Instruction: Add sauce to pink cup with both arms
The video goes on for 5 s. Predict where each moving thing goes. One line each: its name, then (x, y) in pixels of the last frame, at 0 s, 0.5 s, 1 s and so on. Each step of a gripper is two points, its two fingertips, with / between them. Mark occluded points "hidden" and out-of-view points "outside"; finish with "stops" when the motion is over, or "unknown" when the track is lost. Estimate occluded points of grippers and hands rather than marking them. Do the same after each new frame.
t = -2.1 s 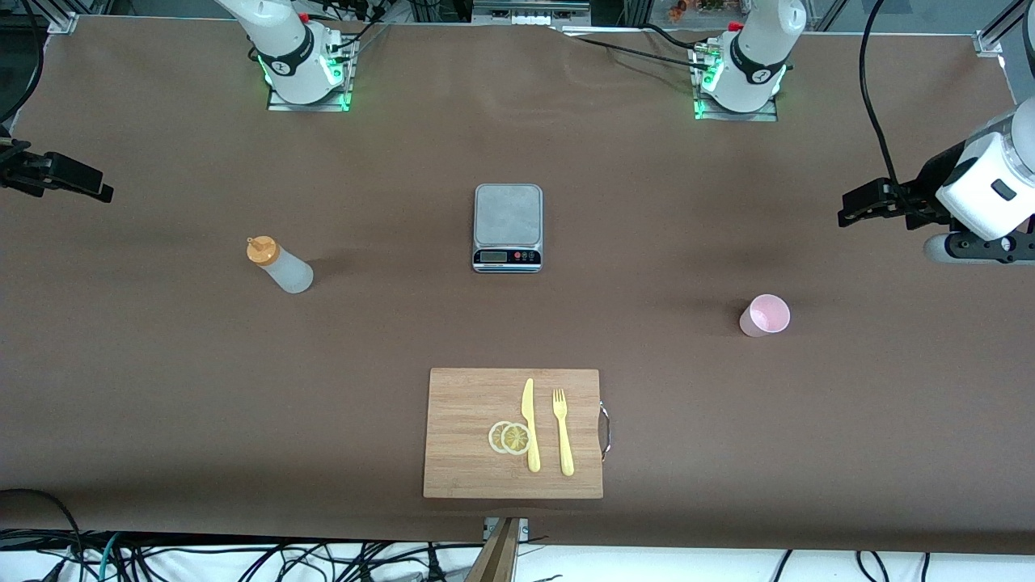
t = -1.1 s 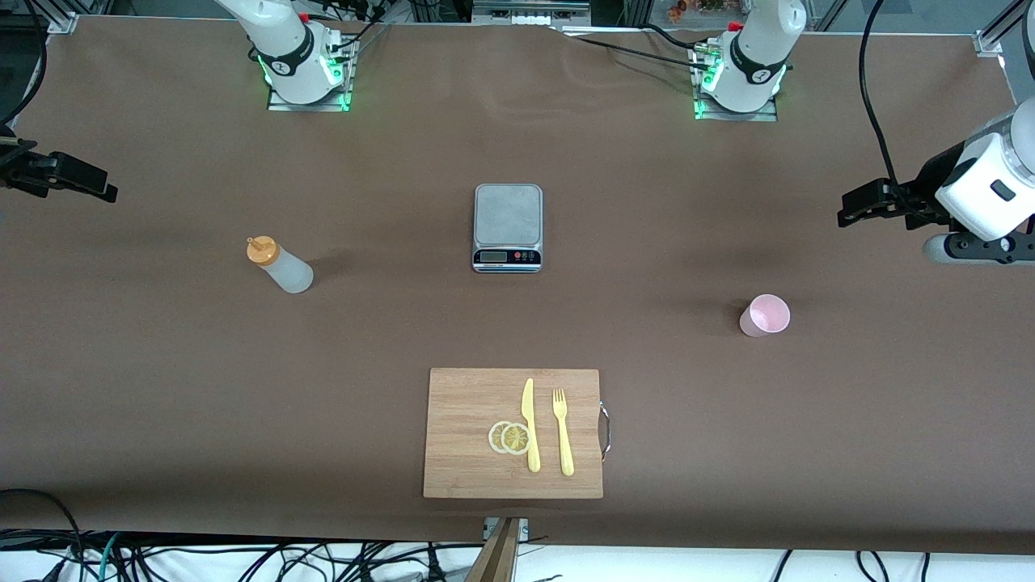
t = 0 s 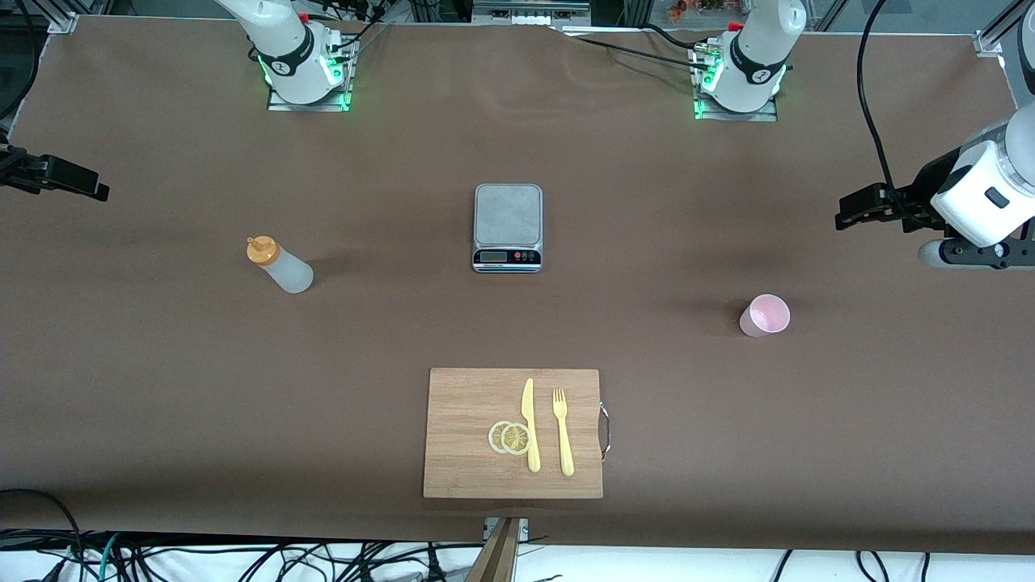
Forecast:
pink cup: (765, 315) (765, 315) (765, 315) (765, 315) (765, 315) (765, 315) (765, 315) (764, 316) (750, 320) (661, 299) (554, 242)
robot's left gripper: (840, 222)/(901, 225) (836, 226)/(897, 228) (815, 262)/(869, 262) (796, 307)/(844, 305) (781, 310)/(826, 311) (771, 309)/(814, 309) (778, 311)/(797, 311) (785, 313)/(786, 313) (773, 319)/(774, 319) (681, 298)/(682, 298) (573, 238)/(574, 238)

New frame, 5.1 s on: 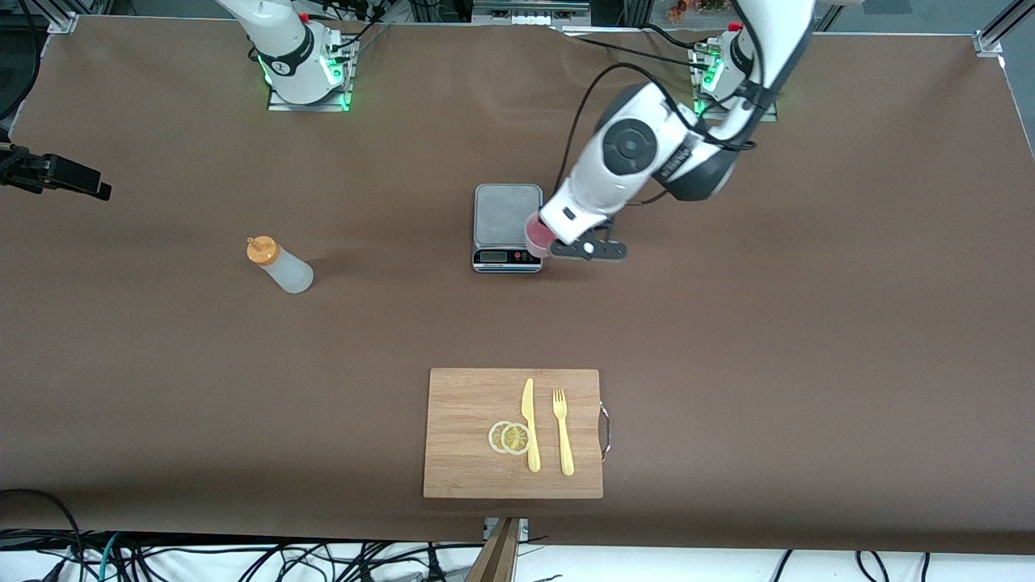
pink cup: (540, 234) (507, 212) stops
robot's left gripper: (564, 231)/(565, 231) (525, 206)/(526, 206) (518, 207)/(519, 207) (522, 211)/(523, 211) (510, 210)/(534, 209) (505, 201)/(553, 199) (598, 239)/(651, 240) (738, 242)/(795, 243) (842, 229)/(901, 229) (853, 224)/(915, 227) (852, 223)/(914, 226)
robot's right gripper: (43, 187)/(105, 193) (43, 187)/(105, 193) (43, 187)/(105, 193) (43, 187)/(105, 193) (43, 187)/(105, 193) (43, 187)/(105, 193) (43, 187)/(105, 193) (44, 187)/(106, 193) (60, 192)/(122, 197) (99, 220)/(153, 203) (154, 258)/(176, 216)

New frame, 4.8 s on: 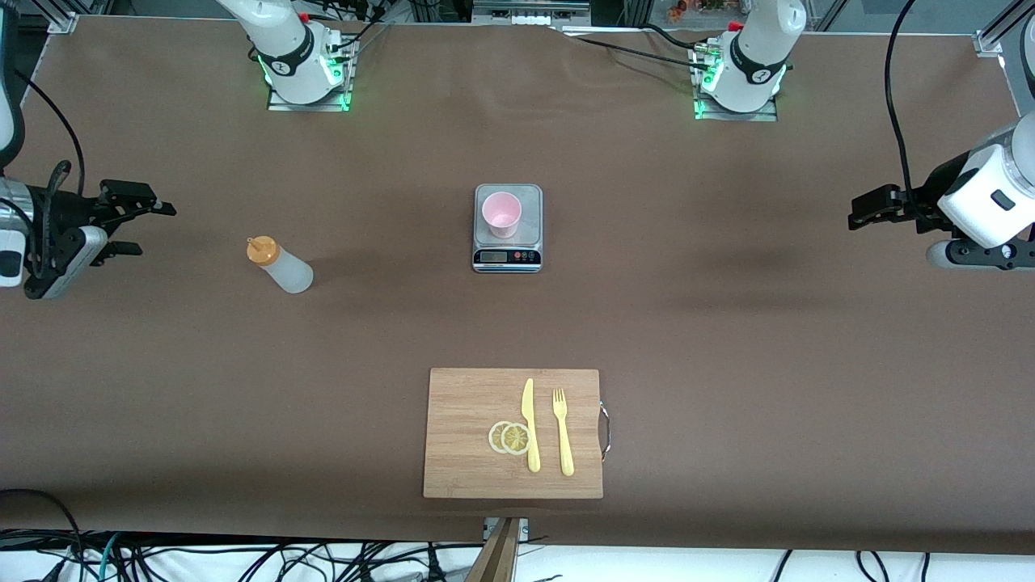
sauce bottle with orange cap: (281, 265) (281, 265) (281, 265) (281, 265) (281, 265) (284, 267) (302, 268) (334, 265) (362, 253) (392, 238) (421, 219)
robot's right gripper: (139, 247)/(171, 211) (183, 274)/(190, 227) (219, 289)/(216, 244) (249, 296)/(247, 253) (287, 290)/(284, 249) (297, 273)/(295, 253) (312, 267)/(309, 252) (351, 277)/(346, 261) (380, 267)/(375, 250) (397, 250)/(394, 234) (428, 230)/(427, 215)

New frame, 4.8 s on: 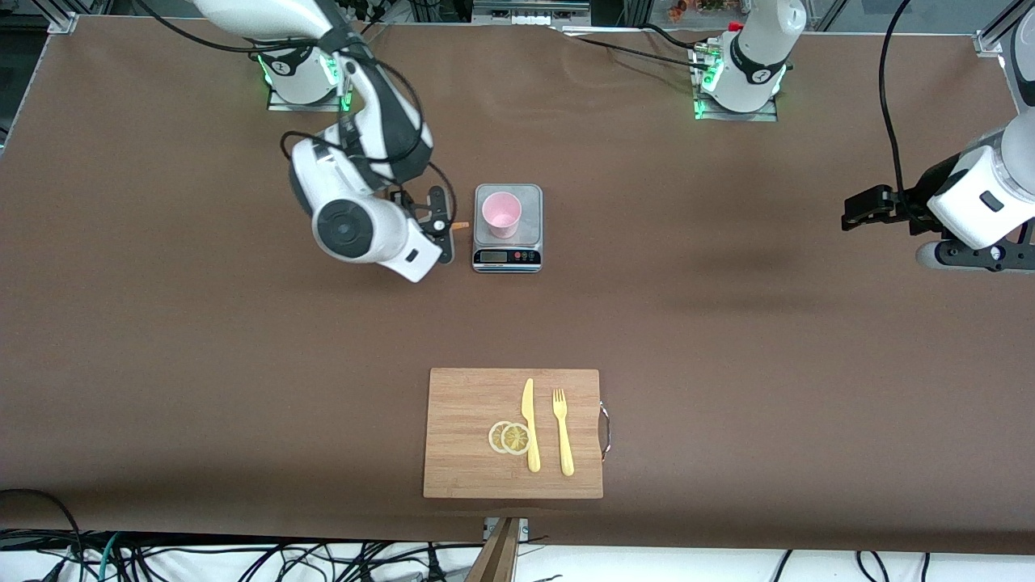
sauce bottle with orange cap: (414, 226) (428, 212) (440, 199) (440, 193) (440, 188) (438, 192) (433, 196) (431, 196) (420, 202) (405, 213) (389, 223)
robot's right gripper: (414, 241)/(413, 225) (429, 225)/(428, 210) (442, 213)/(443, 198) (442, 201)/(444, 188) (440, 202)/(442, 189) (439, 207)/(441, 193) (436, 215)/(440, 201) (435, 210)/(439, 197) (434, 220)/(439, 206) (411, 235)/(414, 220) (400, 240)/(402, 224)

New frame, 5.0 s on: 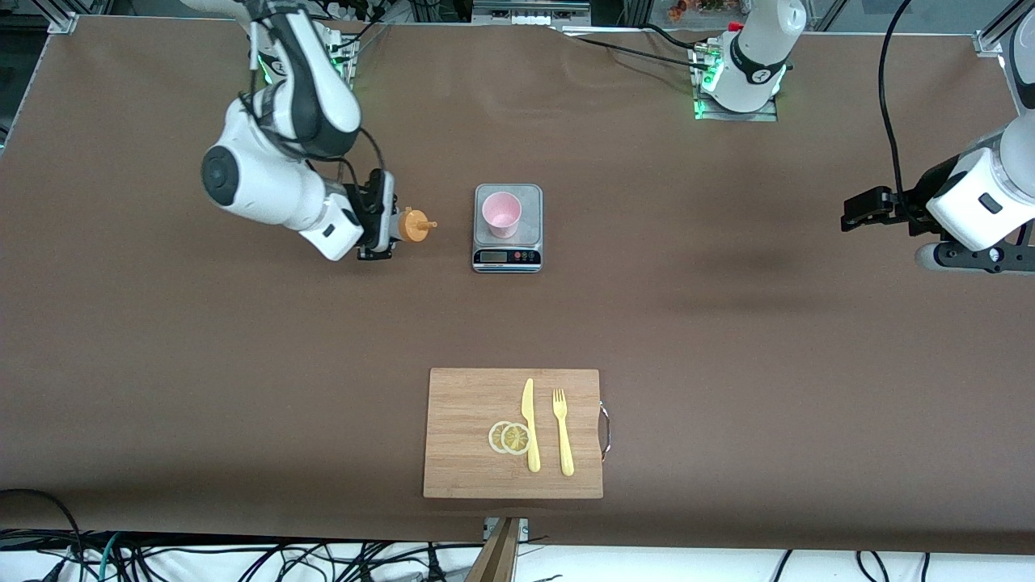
sauce bottle with orange cap: (390, 223) (357, 232) (330, 236) (310, 245) (300, 252) stops
robot's right gripper: (401, 240)/(403, 224) (374, 247)/(374, 231) (351, 240)/(347, 226) (325, 244)/(321, 231) (316, 250)/(312, 237) (312, 260)/(304, 234) (290, 267)/(279, 229) (240, 271)/(229, 228) (208, 272)/(195, 225) (183, 265)/(174, 216) (153, 238)/(168, 198)

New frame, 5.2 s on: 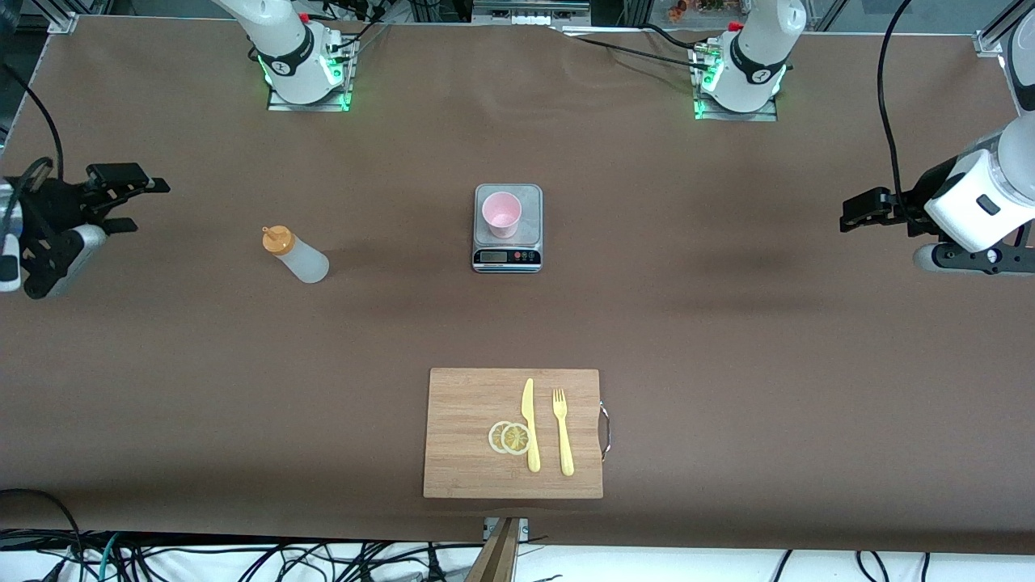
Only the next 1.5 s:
robot's right gripper: (135, 223)/(165, 187) (120, 194)/(174, 176) (100, 203)/(160, 193) (92, 188)/(155, 191)

